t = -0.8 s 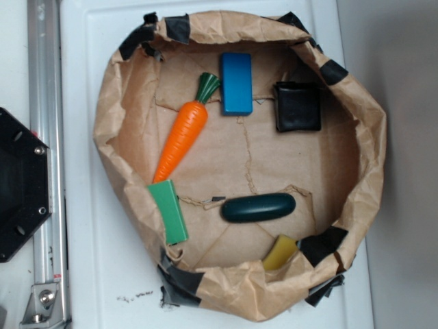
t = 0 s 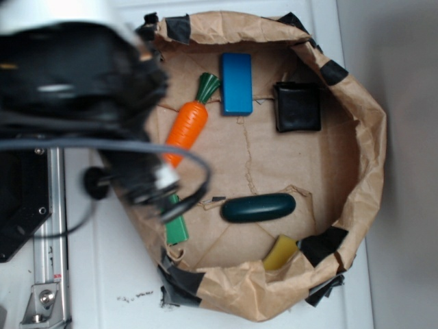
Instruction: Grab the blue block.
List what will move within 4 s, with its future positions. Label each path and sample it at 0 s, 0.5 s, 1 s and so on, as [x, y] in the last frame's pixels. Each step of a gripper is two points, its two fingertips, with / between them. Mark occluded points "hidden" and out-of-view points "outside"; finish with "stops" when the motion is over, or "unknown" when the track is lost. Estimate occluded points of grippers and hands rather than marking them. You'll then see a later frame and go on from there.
blue block: [237, 84] [237, 84] [237, 84] [240, 85] [245, 87] [250, 92] [245, 113] hidden [203, 135]
orange toy carrot: [185, 129] [185, 129] [185, 129] [184, 130] [187, 131] [187, 133] [181, 147] [171, 164] [169, 165]
black square wallet: [298, 107] [298, 107] [298, 107] [306, 111] [315, 113] [318, 114] [316, 117] [313, 118] [312, 117]
green block: [168, 212] [168, 212] [168, 212] [168, 212] [172, 212] [172, 213] [178, 224] [190, 239] [192, 240]
black robot gripper: [97, 118]/[149, 93] [183, 81]/[244, 77] [203, 76]/[265, 78] [212, 76]/[272, 86] [224, 74]/[271, 90] [234, 77]/[271, 93] [233, 96]/[263, 114] [211, 150]/[224, 183] [213, 130]/[219, 171]

